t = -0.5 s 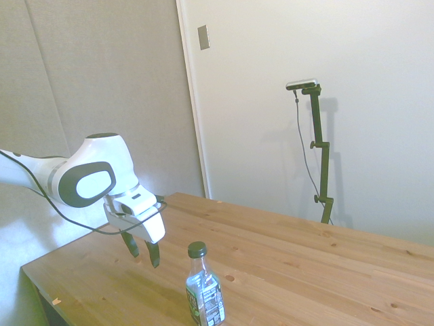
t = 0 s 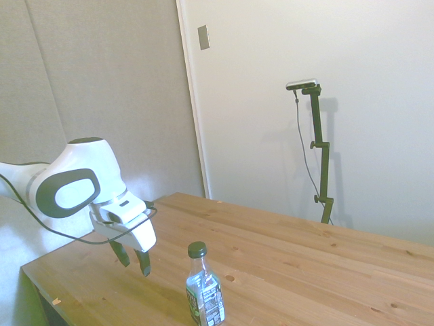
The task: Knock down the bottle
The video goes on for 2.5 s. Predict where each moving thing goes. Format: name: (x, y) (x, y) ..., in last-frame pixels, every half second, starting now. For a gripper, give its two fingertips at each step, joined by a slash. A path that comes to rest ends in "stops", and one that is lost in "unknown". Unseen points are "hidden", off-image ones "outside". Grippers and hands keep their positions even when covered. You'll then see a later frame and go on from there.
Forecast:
clear plastic bottle with green cap: (204, 291) (204, 291) (204, 291) (205, 291) (212, 287) (218, 283)
gripper: (146, 270)/(127, 261) (151, 283)/(137, 273) (169, 273)/(165, 270) (184, 265)/(184, 265) (200, 252)/(200, 252) (235, 247)/(235, 247)

